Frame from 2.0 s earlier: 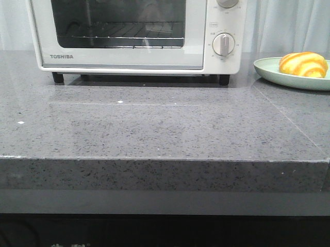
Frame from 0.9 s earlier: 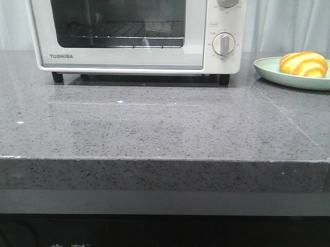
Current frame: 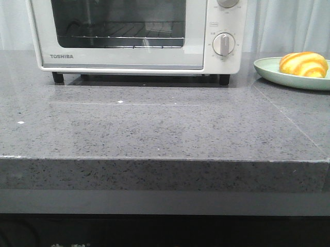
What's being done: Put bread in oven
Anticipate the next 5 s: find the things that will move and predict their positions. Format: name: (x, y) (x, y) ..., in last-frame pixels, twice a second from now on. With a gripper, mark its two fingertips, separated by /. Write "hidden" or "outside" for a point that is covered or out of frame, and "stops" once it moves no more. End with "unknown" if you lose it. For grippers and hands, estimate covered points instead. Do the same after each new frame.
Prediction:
yellow croissant: (304, 65) (304, 65) (304, 65) (304, 65) (304, 65) (304, 65) (304, 65) (304, 65) (304, 65) (304, 65) (312, 39)
oven door with glass window: (119, 29) (119, 29) (119, 29) (119, 29) (118, 29) (117, 35) (114, 63) (112, 86) stops
robot's right gripper: outside outside outside outside outside outside outside outside (308, 48)/outside (296, 76)/(328, 78) (304, 72)/(323, 73)

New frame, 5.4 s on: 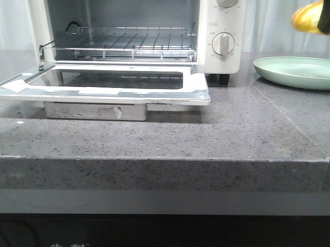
yellow croissant: (318, 18) (315, 18) (229, 16) (149, 11) (135, 17) (134, 17) (140, 25) (141, 27) stops
robot's right gripper: (323, 28)/outside outside (247, 33)/(274, 41) (140, 19)/(166, 22) (129, 25)/(150, 22) (130, 22)/(149, 18) (129, 23)/(159, 16) (126, 15)/(160, 10) (193, 2)/outside outside outside

